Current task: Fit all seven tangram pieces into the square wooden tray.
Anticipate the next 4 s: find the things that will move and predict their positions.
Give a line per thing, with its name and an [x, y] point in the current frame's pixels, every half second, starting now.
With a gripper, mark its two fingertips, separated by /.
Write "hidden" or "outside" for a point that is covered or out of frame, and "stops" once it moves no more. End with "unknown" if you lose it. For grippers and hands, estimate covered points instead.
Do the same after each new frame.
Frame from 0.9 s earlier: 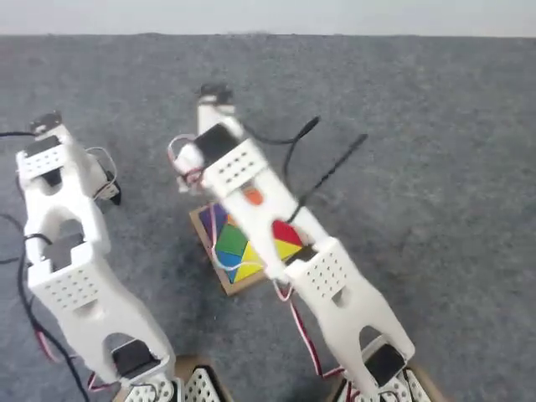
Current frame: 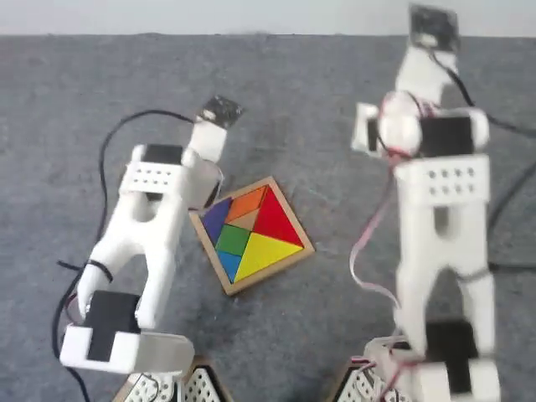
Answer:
left gripper: [186, 213]/[176, 209] [198, 215]/[188, 211] [201, 214]/[191, 210] [209, 226]/[200, 222] [212, 215]/[203, 211] [205, 202]/[196, 199] [202, 192]/[196, 190] [196, 224]/[190, 222] [193, 252]/[187, 250]
right gripper: [386, 147]/[397, 147] [380, 216]/[389, 215] [375, 227]/[383, 226] [374, 226]/[382, 225] [373, 226]/[381, 225] [370, 228]/[379, 228] [372, 243]/[380, 242] [391, 252]/[400, 253] [400, 277]/[408, 279]

